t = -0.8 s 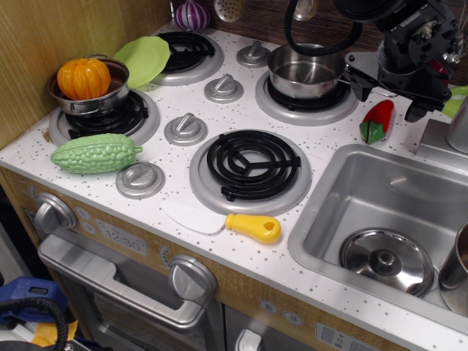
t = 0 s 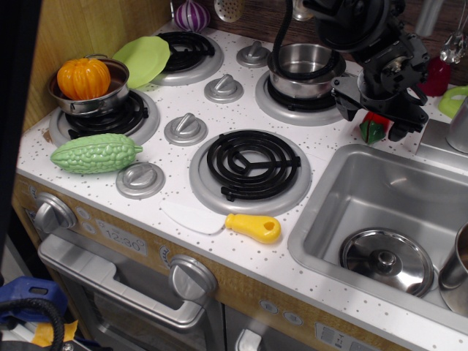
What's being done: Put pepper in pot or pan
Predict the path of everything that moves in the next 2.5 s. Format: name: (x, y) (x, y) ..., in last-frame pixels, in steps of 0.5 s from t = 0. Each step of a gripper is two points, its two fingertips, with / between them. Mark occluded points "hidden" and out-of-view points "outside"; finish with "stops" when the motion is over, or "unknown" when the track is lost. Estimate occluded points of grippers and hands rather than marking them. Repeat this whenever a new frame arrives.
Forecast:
red pepper with green stem: (377, 121) (373, 122) (369, 124) (366, 106) (363, 89) (330, 67)
black robot gripper: (349, 120)/(393, 140) (348, 127)/(385, 143) (347, 134)/(376, 146) (342, 115)/(371, 130) (336, 97)/(366, 115) (308, 76)/(334, 91)

